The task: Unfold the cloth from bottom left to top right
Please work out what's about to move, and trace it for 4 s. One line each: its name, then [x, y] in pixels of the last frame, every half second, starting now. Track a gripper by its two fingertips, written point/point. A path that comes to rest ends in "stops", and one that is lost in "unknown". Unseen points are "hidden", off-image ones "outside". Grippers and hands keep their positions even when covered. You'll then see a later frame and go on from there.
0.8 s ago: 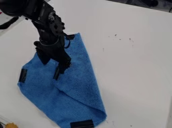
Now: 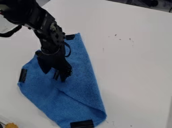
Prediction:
blue cloth with black tape: [64, 86] [64, 86] [63, 85] [65, 83] [66, 82] [69, 80] [73, 81] [78, 82] [80, 83]
black robot gripper: [46, 74]/[63, 81] [50, 78]/[61, 84] [55, 80]/[58, 81] [66, 68]/[69, 69] [73, 67]/[76, 69] [93, 67]/[96, 69] [110, 73]/[117, 77] [123, 79]/[135, 87] [131, 84]/[146, 93]

